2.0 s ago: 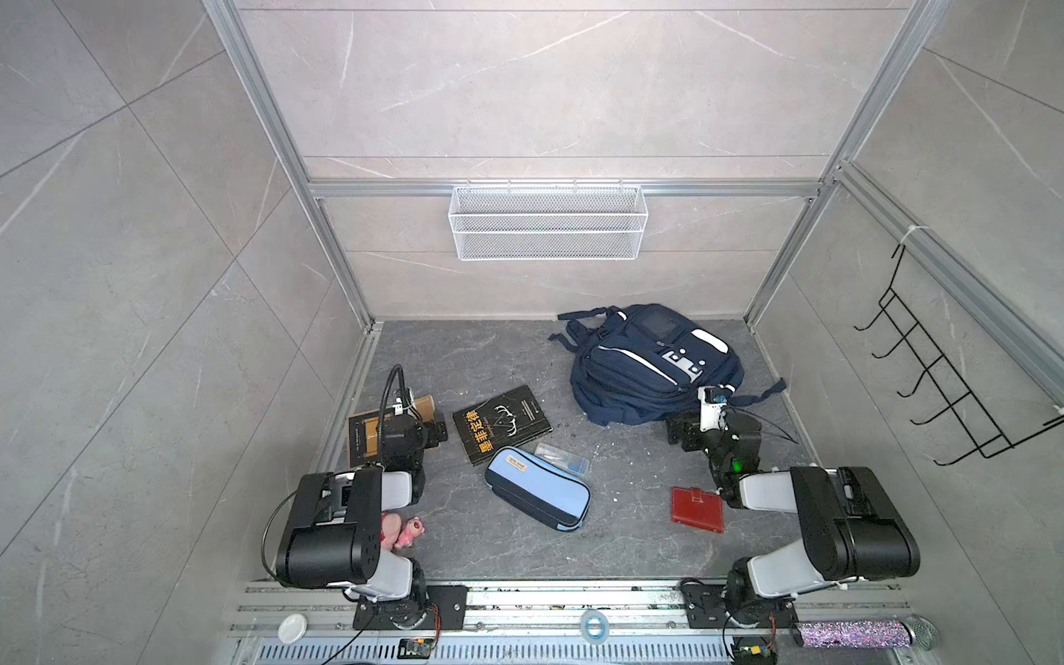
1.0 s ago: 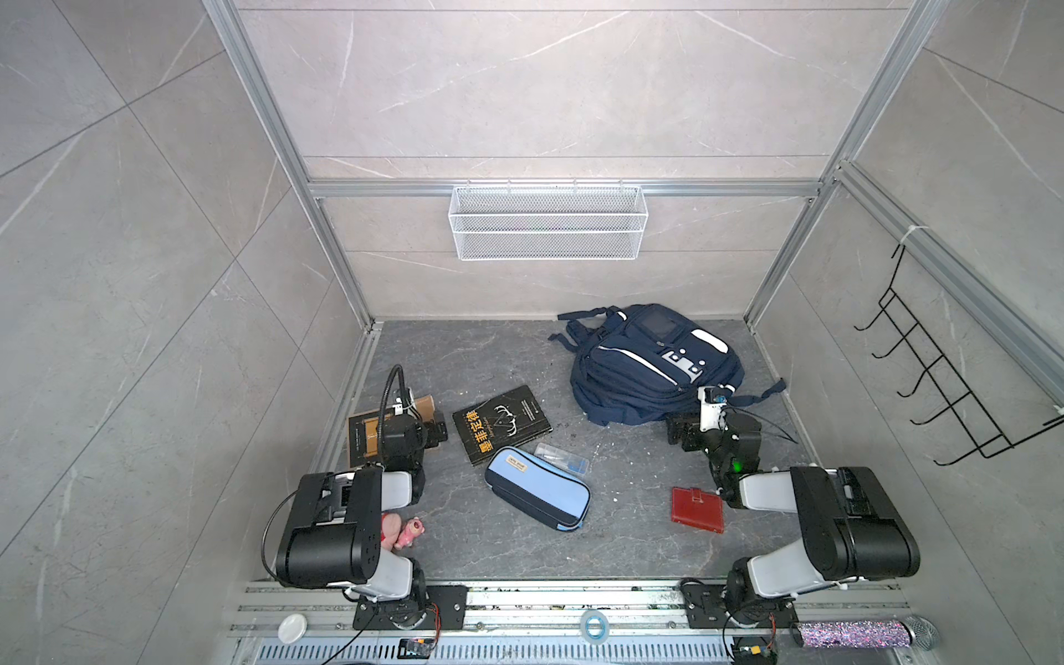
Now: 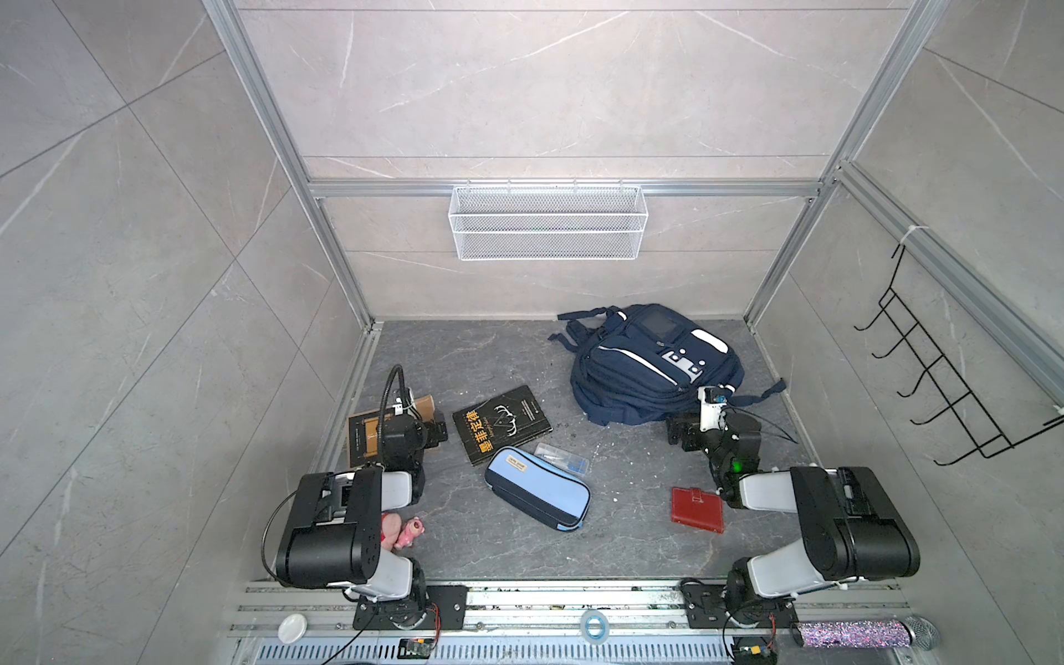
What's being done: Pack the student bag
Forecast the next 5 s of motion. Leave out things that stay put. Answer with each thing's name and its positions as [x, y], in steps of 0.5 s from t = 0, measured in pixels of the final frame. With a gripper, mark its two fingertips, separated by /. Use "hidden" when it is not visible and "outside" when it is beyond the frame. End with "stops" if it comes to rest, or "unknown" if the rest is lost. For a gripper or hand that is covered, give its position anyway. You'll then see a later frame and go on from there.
navy backpack: [652, 364] [653, 362] [650, 371] [650, 372] [650, 372] [650, 372] [653, 381] [638, 382] [640, 381] stops
robot's left gripper: [396, 421]/[435, 413] [390, 408]/[431, 400] [424, 390]/[464, 377] [529, 400]/[564, 395] [577, 397]/[613, 388] [562, 394]/[592, 385] [591, 409]/[591, 409] [546, 370]/[582, 370] [630, 394]/[663, 418] [633, 410]/[644, 421] [641, 397]/[642, 397]
robot's right gripper: [666, 414]/[701, 409] [677, 391]/[714, 393] [678, 385]/[713, 400] [672, 377]/[707, 393] [666, 383]/[695, 403] [682, 393]/[712, 417] [676, 405]/[703, 429] [664, 403]/[688, 428] [717, 394]/[738, 427] [715, 404]/[738, 437] [704, 414]/[722, 447]

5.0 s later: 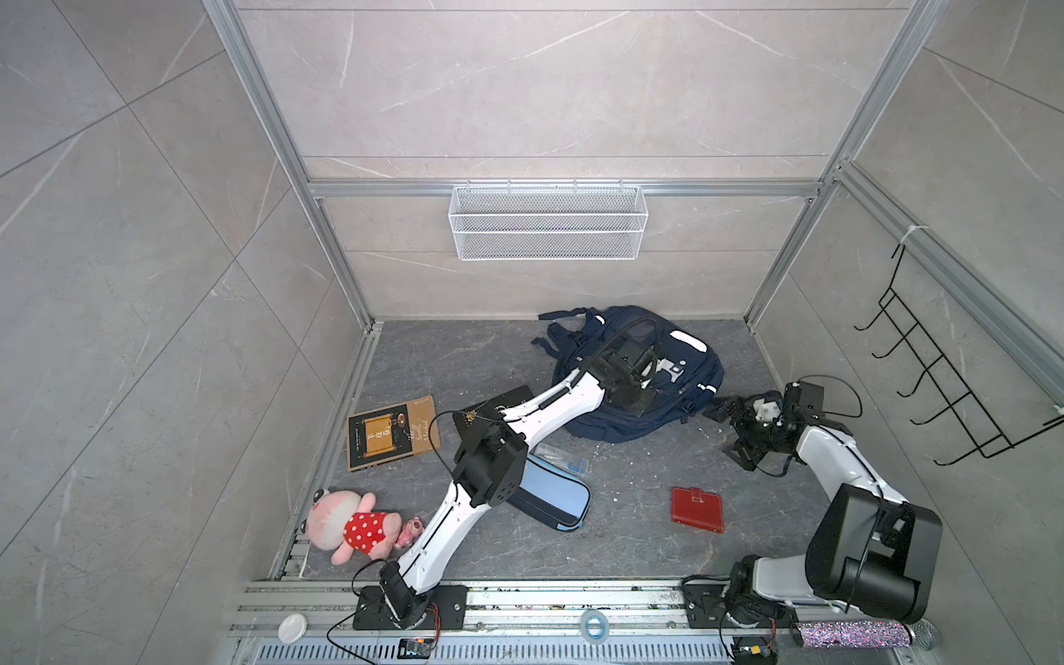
navy backpack: [635, 374] [622, 377] [632, 386] [638, 396] [642, 402] [654, 405] [659, 402] [668, 395] [698, 379] [710, 397] [701, 393]
robot's left gripper: [641, 397]/[642, 397] [631, 381]/[631, 381] [643, 377]/[643, 377] [646, 382]/[647, 382] [630, 361]/[654, 369] [671, 414]/[681, 421] [688, 436]/[697, 446] [694, 446]/[706, 460] [658, 402]/[673, 413] [641, 427]/[656, 440] [672, 417]/[684, 429]
robot's right gripper: [704, 414]/[722, 447] [701, 387]/[710, 414] [699, 390]/[707, 412] [701, 381]/[710, 401] [709, 395]/[709, 395] [725, 403]/[726, 403] [730, 393]/[730, 393] [732, 395]/[732, 395] [730, 418]/[732, 421] [724, 435]/[725, 435] [712, 428]/[712, 429]

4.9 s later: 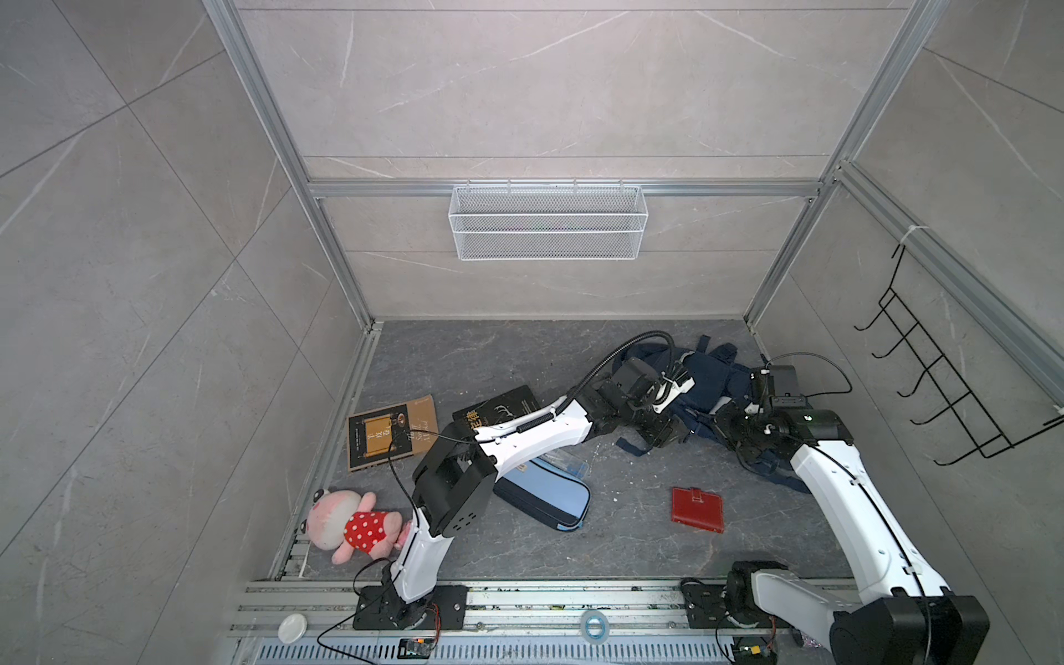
navy backpack: [705, 394] [689, 390] [685, 389] [683, 389] [683, 388] [682, 388] [681, 385] [676, 378] [671, 378] [667, 382] [665, 386]
robot's left gripper: [670, 415]/[686, 431] [662, 436]/[674, 448] [664, 416]/[682, 431] [661, 418]/[675, 430] [664, 419]/[677, 430] [676, 423]/[676, 423] [664, 422]/[665, 422] [620, 416]/[621, 416] [611, 421]/[612, 421] [629, 414]/[629, 414] [623, 414]/[623, 414]
robot's right gripper: [714, 430]/[714, 430] [708, 420]/[709, 421] [707, 419]/[707, 419] [706, 416]/[706, 417] [705, 416]/[705, 417] [703, 416]/[703, 417] [703, 415]/[704, 415] [705, 413]/[706, 414] [721, 415]/[724, 417] [681, 385]/[706, 388] [633, 414]/[651, 403]

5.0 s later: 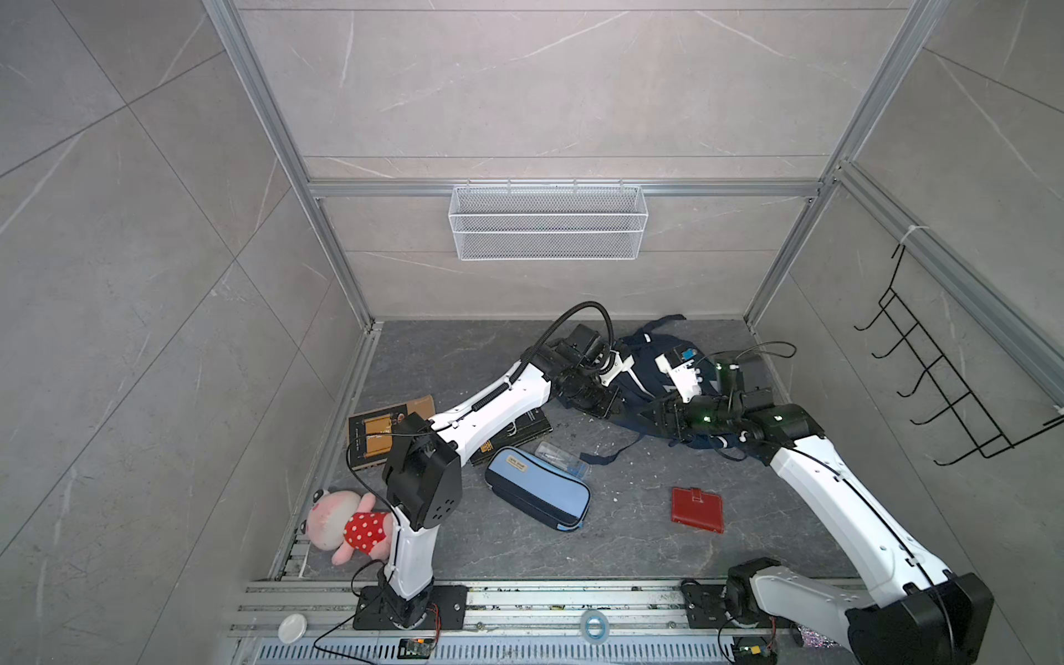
navy backpack: [665, 386] [663, 386] [658, 382] [660, 381] [662, 396] [665, 399] [666, 397] [668, 398] [669, 405] [674, 419] [675, 422]
red wallet: [697, 509] [697, 509] [697, 509] [697, 509] [697, 509] [697, 509] [697, 509] [697, 509] [700, 511] [715, 523] [720, 527]
robot's left gripper: [623, 414]/[623, 414] [622, 413]/[623, 413] [604, 408]/[605, 408] [598, 401]/[599, 401] [599, 417]/[600, 417] [604, 421]/[605, 421] [602, 415]/[603, 415] [582, 397]/[582, 397] [571, 394]/[571, 394] [590, 406]/[590, 406] [596, 409]/[597, 409]
robot's right gripper: [633, 414]/[651, 403] [633, 417]/[648, 407] [663, 407]/[663, 406] [689, 408]/[690, 408] [655, 412]/[687, 401] [611, 435]/[632, 418] [631, 428]/[631, 428] [650, 427]/[651, 426] [662, 440]/[675, 430] [601, 440]/[626, 422] [608, 446]/[624, 437]

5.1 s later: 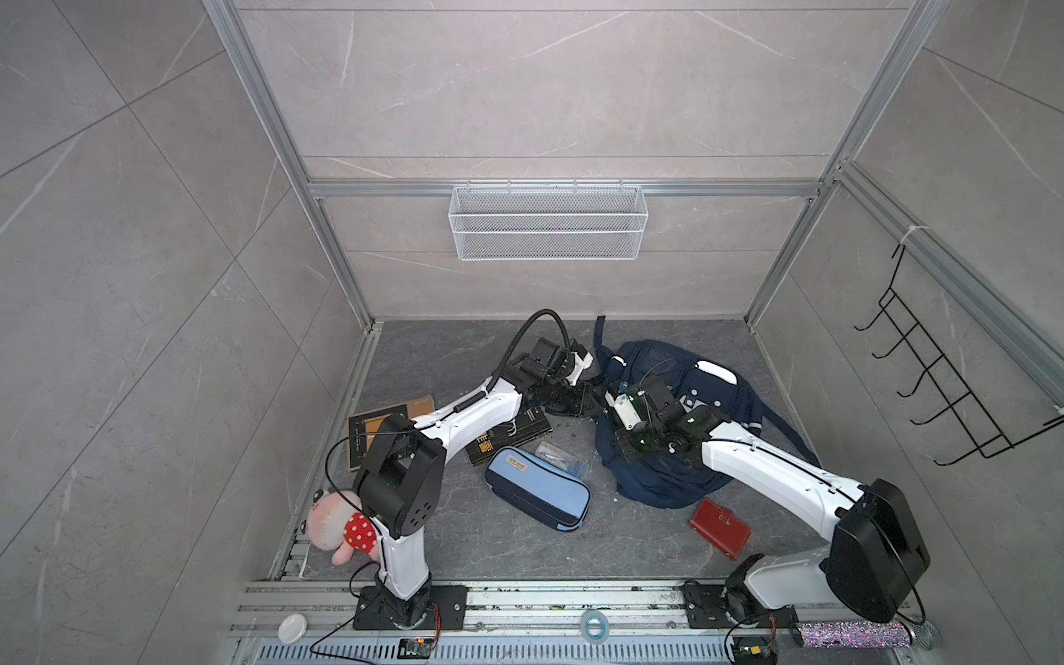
navy backpack: [675, 422] [677, 421] [673, 416] [672, 414] [670, 412] [666, 409] [663, 405] [665, 401] [671, 395] [667, 387] [666, 383]
robot's left gripper: [596, 407]/[597, 407] [593, 400]/[593, 400] [588, 372]/[588, 372] [596, 357]/[596, 357] [571, 369]/[592, 364] [560, 396]/[588, 391] [562, 421]/[594, 417] [576, 432]/[602, 427] [578, 440]/[596, 436] [576, 428]/[606, 421] [579, 413]/[588, 411]
robot's right gripper: [611, 444]/[622, 438] [616, 438]/[616, 438] [624, 427]/[625, 427] [630, 427]/[631, 426] [618, 418]/[619, 418] [593, 399]/[608, 392] [632, 405]/[667, 399] [631, 433]/[663, 422] [649, 417]/[650, 417] [650, 379]/[651, 378] [658, 359]/[659, 359]

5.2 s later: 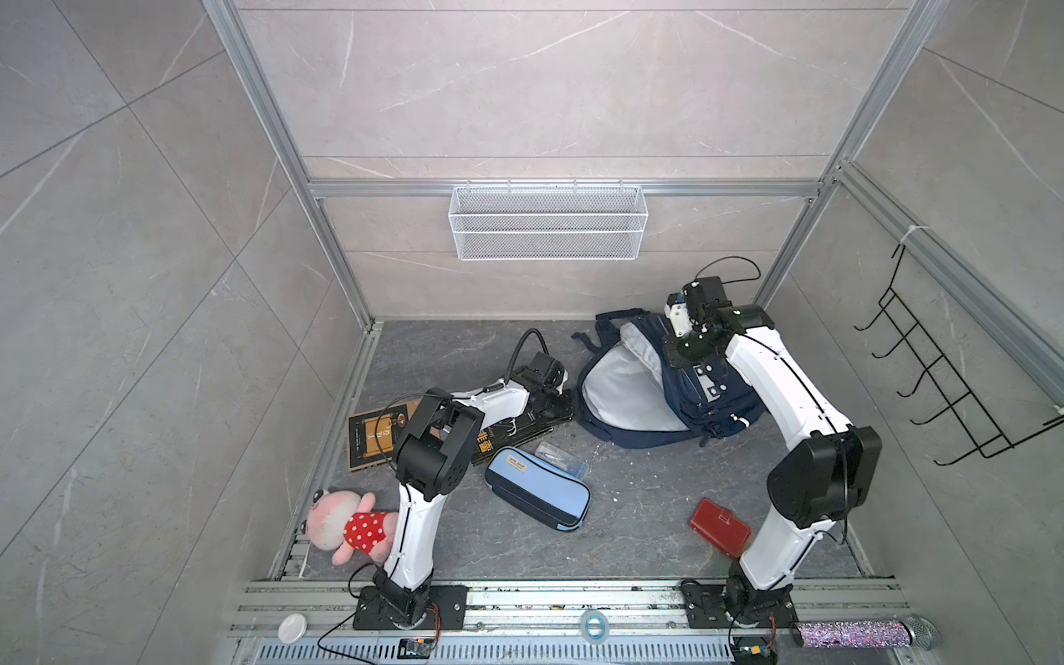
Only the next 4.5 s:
black book with yellow lettering: [502, 424] [502, 424] [502, 424] [502, 424] [502, 424] [502, 424] [499, 419] [502, 412] [508, 404] [517, 383]
robot's left gripper: [573, 418]/[580, 417] [565, 421]/[586, 417] [498, 409]/[528, 399] [463, 406]/[492, 390] [460, 406]/[488, 390] [467, 410]/[493, 394] [479, 406]/[502, 391] [480, 401]/[501, 386] stops
robot's right gripper: [672, 358]/[674, 357] [673, 376]/[674, 376] [648, 377]/[666, 376] [587, 407]/[616, 412] [544, 436]/[571, 447] [528, 428]/[549, 439] [517, 410]/[535, 424] [517, 380]/[530, 396] [512, 388]/[518, 395] [522, 377]/[525, 379]

